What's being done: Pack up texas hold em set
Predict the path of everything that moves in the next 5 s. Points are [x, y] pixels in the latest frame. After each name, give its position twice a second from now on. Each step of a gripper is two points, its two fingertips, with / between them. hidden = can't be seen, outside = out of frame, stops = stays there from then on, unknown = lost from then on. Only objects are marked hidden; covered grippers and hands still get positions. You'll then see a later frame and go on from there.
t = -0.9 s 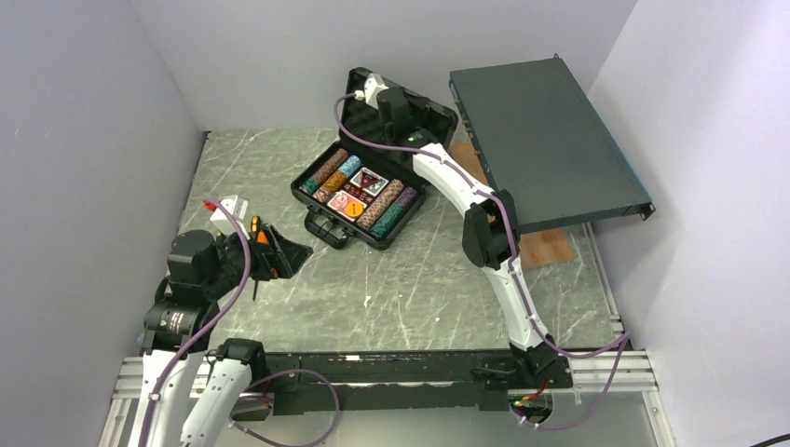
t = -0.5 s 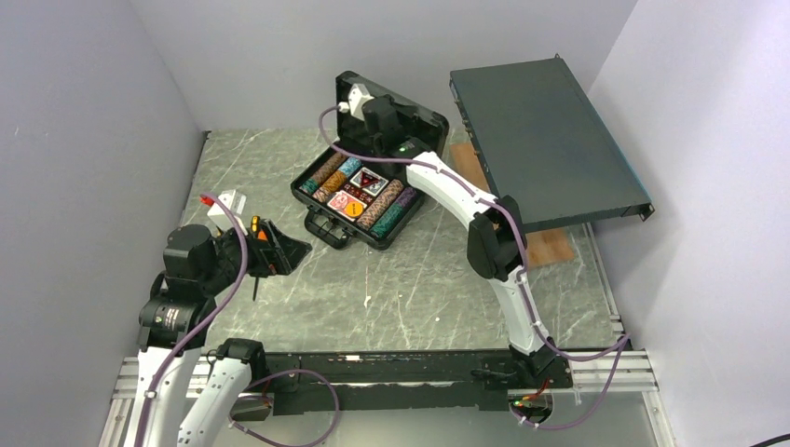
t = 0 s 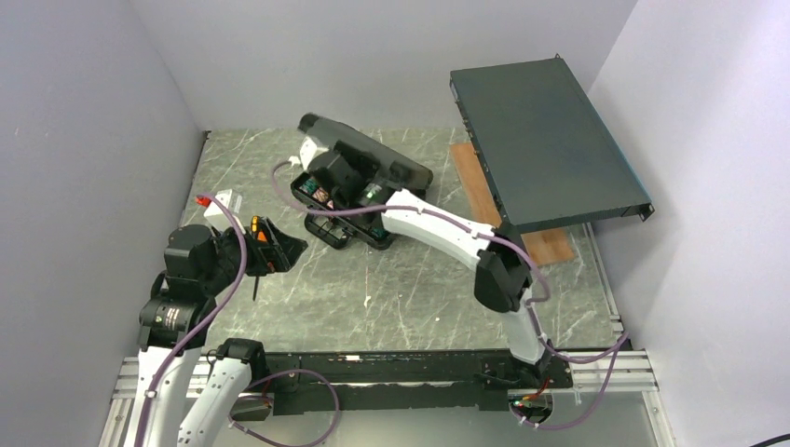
robot's left gripper: [274, 244]/[304, 241] [288, 265]/[315, 252] [304, 258]/[314, 244] [311, 239]/[315, 231] [318, 231]/[324, 221] [311, 235]/[321, 221] [320, 236]/[324, 230] [322, 238]/[326, 232] [326, 223]/[331, 217] [329, 217]/[332, 212] [331, 216]/[334, 212]
robot's right gripper: [359, 173]/[371, 154] [360, 206]/[377, 194] [351, 193]/[357, 190] stops

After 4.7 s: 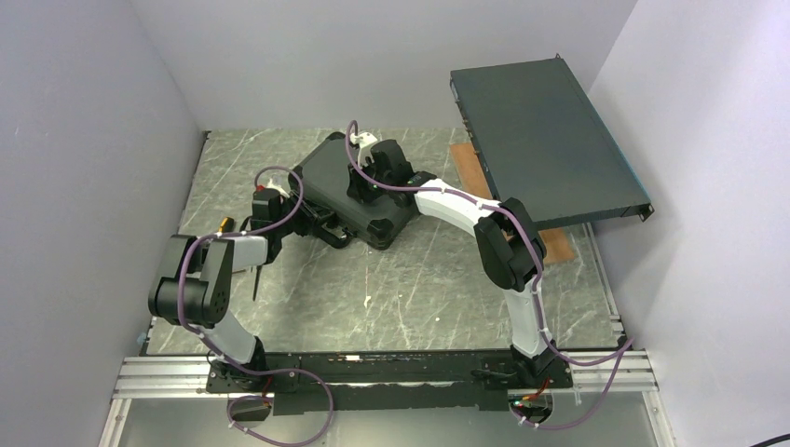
robot's left gripper: [330, 215]/[333, 211] [332, 215]/[334, 212] [335, 204]/[336, 203] [328, 202]/[330, 200] [327, 220]/[327, 220] [329, 223]/[329, 223] [331, 223]/[331, 223] [338, 218]/[338, 218] [330, 222]/[332, 221] [280, 192]/[307, 188] [251, 190]/[286, 195]
robot's right gripper: [348, 196]/[353, 193] [348, 196]/[352, 193] [348, 196]/[352, 193] [348, 196]/[352, 194] [349, 195]/[351, 194] [349, 195]/[350, 194] [351, 194]/[351, 194] [352, 193]/[352, 193] [352, 193]/[353, 192] [368, 203]/[385, 194] [419, 163]/[459, 146]

